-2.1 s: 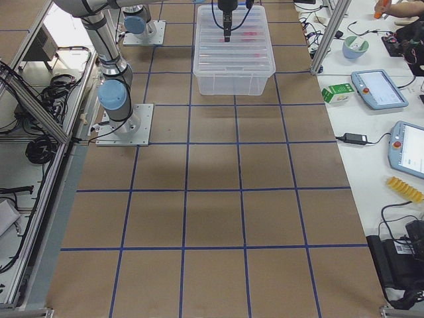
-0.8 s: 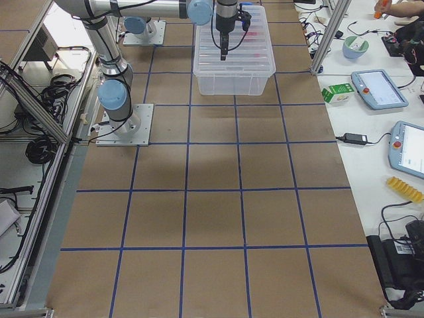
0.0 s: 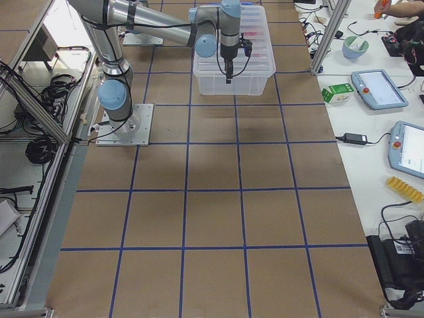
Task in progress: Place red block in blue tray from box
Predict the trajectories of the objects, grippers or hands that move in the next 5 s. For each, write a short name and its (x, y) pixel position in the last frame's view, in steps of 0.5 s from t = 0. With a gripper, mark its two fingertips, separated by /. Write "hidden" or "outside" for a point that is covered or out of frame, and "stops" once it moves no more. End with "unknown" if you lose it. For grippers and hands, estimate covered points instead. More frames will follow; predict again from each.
clear plastic box lid: (233, 39) (235, 46) (236, 52) (236, 57) (235, 61) (234, 64) stops
near black gripper: (229, 83)/(229, 79) (230, 93)/(230, 89) (231, 102)/(231, 98) (232, 105)/(232, 101) (232, 104)/(232, 100) (231, 103)/(231, 99) (231, 92)/(231, 88) (229, 70)/(229, 67) (228, 50)/(228, 46) stops

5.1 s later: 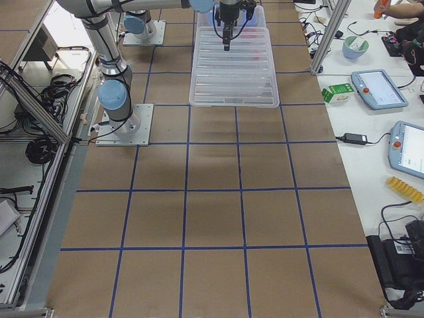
near black gripper: (227, 51)/(227, 48) (227, 51)/(227, 48) (227, 51)/(227, 47) (227, 51)/(227, 47) (227, 50)/(227, 47) (227, 50)/(227, 47) (227, 50)/(227, 47) (227, 50)/(227, 47) (227, 50)/(227, 47) (228, 53)/(228, 50) (230, 62)/(230, 59)

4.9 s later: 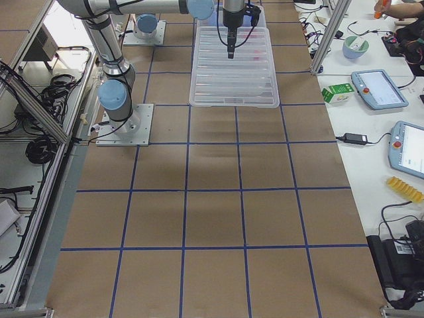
clear plastic box lid: (234, 66) (234, 66) (234, 66) (234, 66) (234, 66) (234, 66) (234, 66) (234, 59) (234, 51) (234, 45) (233, 40)
near black gripper: (231, 58)/(231, 55) (230, 98)/(230, 94) (228, 112)/(229, 108) (227, 124)/(227, 120) (226, 124)/(226, 120) (225, 124)/(225, 120) (225, 124)/(225, 120) (227, 114)/(228, 110) (230, 104)/(231, 100) (232, 96)/(233, 92) (233, 85)/(235, 81)

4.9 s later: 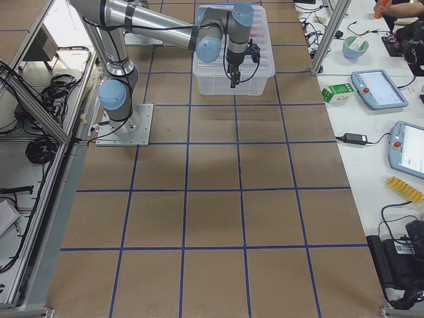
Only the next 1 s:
near black gripper: (233, 88)/(235, 84) (235, 62)/(236, 58) (233, 52)/(234, 49)

